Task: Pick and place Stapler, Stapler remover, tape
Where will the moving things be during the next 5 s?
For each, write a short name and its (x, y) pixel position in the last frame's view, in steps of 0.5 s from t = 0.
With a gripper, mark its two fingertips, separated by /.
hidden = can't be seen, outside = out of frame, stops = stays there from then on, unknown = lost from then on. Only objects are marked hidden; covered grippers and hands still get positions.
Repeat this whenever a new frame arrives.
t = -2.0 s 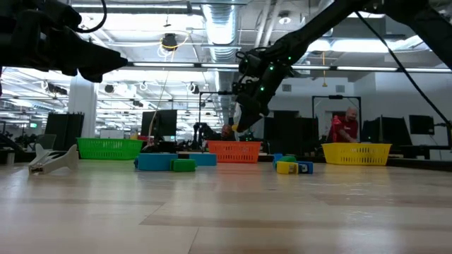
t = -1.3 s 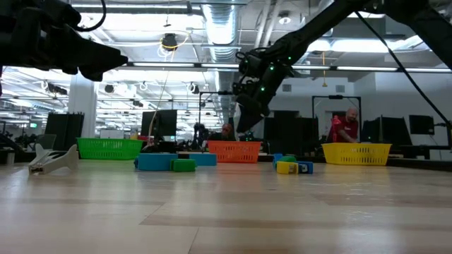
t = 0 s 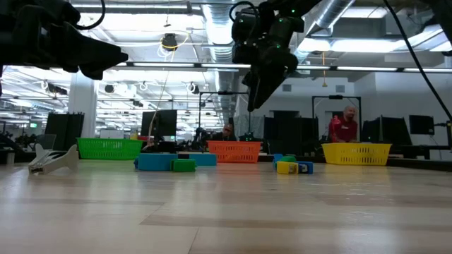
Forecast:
dark teal staple remover: (289, 160) (289, 160) (289, 160) (289, 160) (289, 160) (289, 160) (289, 160) (289, 160) (289, 160) (289, 160) (280, 145)
robot's right gripper: (256, 107)/(250, 110) (243, 102)/(249, 110) (234, 99)/(244, 108) (236, 101)/(244, 109) (252, 111)/(261, 115) (258, 119)/(271, 124) (273, 143)/(287, 145) (278, 165)/(291, 164) (280, 167)/(291, 167) (283, 167)/(288, 167) (275, 151)/(278, 152)

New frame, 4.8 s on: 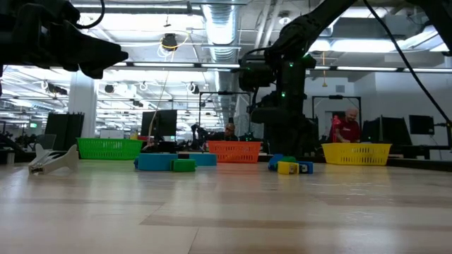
dark teal staple remover: (289, 158) (268, 126) (246, 94) (243, 100) (239, 130) (237, 144) hidden hidden hidden hidden hidden
robot's right gripper: (282, 164)/(285, 164) (259, 122)/(261, 124) (244, 95)/(246, 96) (239, 98)/(240, 99) (239, 134)/(241, 134) (237, 137)/(239, 137) (236, 137)/(239, 137) (235, 136)/(242, 137) (235, 110)/(242, 112) (239, 101)/(243, 105) (244, 99)/(244, 105)

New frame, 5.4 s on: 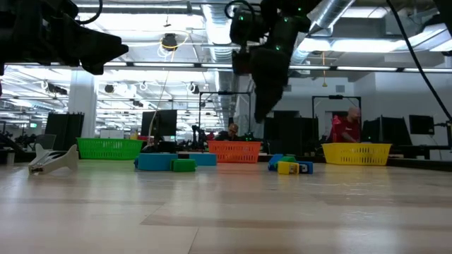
small yellow stapler: (288, 168) (288, 168) (288, 168) (288, 168) (288, 168) (288, 168) (288, 168) (288, 168) (288, 168) (282, 167) (275, 166)
robot's right gripper: (258, 118)/(259, 123) (278, 138)/(274, 139) (277, 137)/(273, 138) (269, 115)/(270, 119) (273, 113)/(272, 118) (294, 126)/(294, 131) (312, 128)/(310, 133) (311, 142)/(310, 148) (290, 149)/(297, 154) (295, 169)/(302, 172) (297, 172)/(304, 174)

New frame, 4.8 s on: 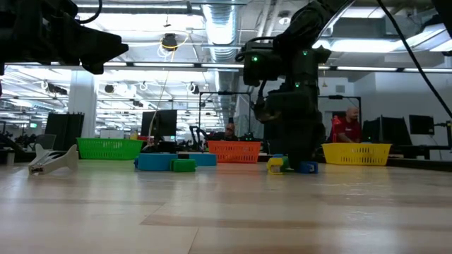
small blue stapler: (307, 167) (309, 167) (310, 159) (295, 139) (267, 109) (256, 98) (250, 106) (242, 120) (243, 131) hidden hidden
robot's right gripper: (296, 171)/(303, 173) (299, 173)/(303, 174) (298, 163)/(299, 164) (282, 138)/(284, 140) (252, 102)/(253, 104) (248, 93)/(249, 95) (245, 99)/(247, 101) (236, 126)/(238, 127) (236, 131)/(238, 132) (236, 131)/(239, 133) (234, 122)/(242, 125)

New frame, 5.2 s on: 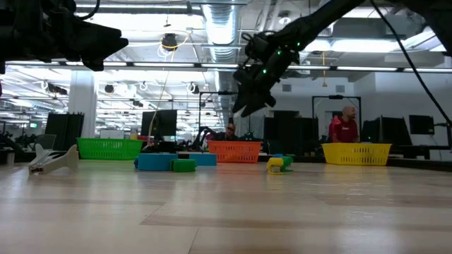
robot's right gripper: (233, 111)/(241, 116) (225, 83)/(231, 91) (220, 72)/(224, 82) (220, 73)/(224, 83) (224, 73)/(226, 83) (230, 75)/(230, 87) (232, 70)/(229, 83) (261, 71)/(248, 86) (295, 95)/(269, 103) (261, 68)/(254, 83) (244, 14)/(244, 39)

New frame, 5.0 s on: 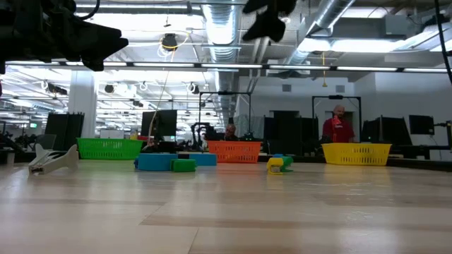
robot's right gripper: (244, 14)/(244, 39) outside/(243, 10) outside/(242, 11) outside outside outside outside outside/(254, 22) (254, 22)/(259, 52) (263, 67)/(268, 90) (264, 66)/(267, 89)

